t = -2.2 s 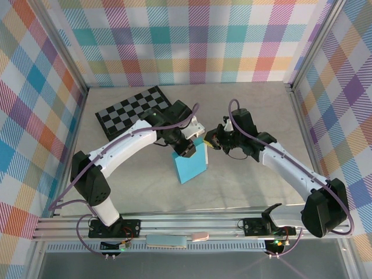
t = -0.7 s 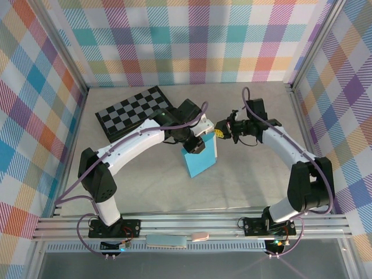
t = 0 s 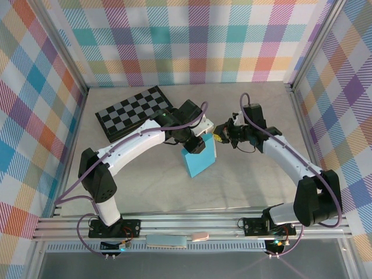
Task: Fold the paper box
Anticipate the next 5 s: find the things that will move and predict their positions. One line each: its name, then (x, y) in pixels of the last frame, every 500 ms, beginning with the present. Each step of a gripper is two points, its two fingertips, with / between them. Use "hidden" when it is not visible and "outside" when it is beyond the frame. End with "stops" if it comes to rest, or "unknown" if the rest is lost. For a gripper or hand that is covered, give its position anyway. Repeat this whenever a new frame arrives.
blue paper box: (199, 153) (196, 155) (198, 152) (201, 149) (203, 146) (205, 143) (208, 139) (212, 134) (209, 132) (208, 135) (207, 139)
robot's left gripper: (197, 144)/(201, 148) (195, 145)/(199, 149) (193, 143)/(197, 146) (193, 140)/(197, 143) (191, 145)/(195, 147) (192, 143)/(196, 145) (192, 136)/(196, 139) (197, 132)/(200, 136) (195, 131)/(199, 135) (193, 134)/(197, 137) (189, 145)/(194, 149)
robot's right gripper: (211, 135)/(211, 135) (208, 136)/(208, 136) (231, 131)/(232, 133) (216, 142)/(216, 143) (219, 150)/(219, 150) (227, 140)/(229, 143) (233, 113)/(236, 131) (229, 112)/(229, 131) (217, 116)/(218, 129) (213, 121)/(214, 128) (210, 131)/(212, 136)

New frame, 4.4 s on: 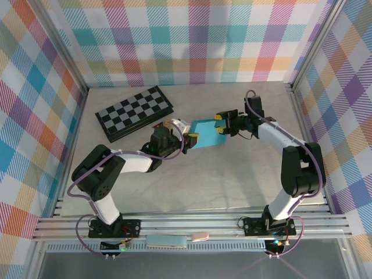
blue paper box: (208, 134) (208, 138) (207, 142) (208, 142) (208, 142) (208, 142) (208, 142) (208, 142) (209, 143) (213, 152) (214, 158)
robot's left gripper: (194, 132)/(197, 135) (189, 145)/(194, 148) (186, 144)/(193, 148) (177, 136)/(184, 132) (184, 147)/(188, 142) (186, 147)/(189, 144) (187, 147)/(189, 145) (187, 147)/(189, 145) (188, 147)/(190, 144) (191, 163)/(194, 163) (169, 154)/(188, 149)
robot's right gripper: (214, 119)/(215, 128) (210, 130)/(211, 135) (210, 134)/(211, 139) (210, 135)/(212, 140) (210, 135)/(212, 140) (211, 135)/(212, 140) (232, 119)/(236, 130) (230, 125)/(234, 133) (229, 130)/(232, 135) (244, 140)/(249, 151) (253, 135)/(269, 151)

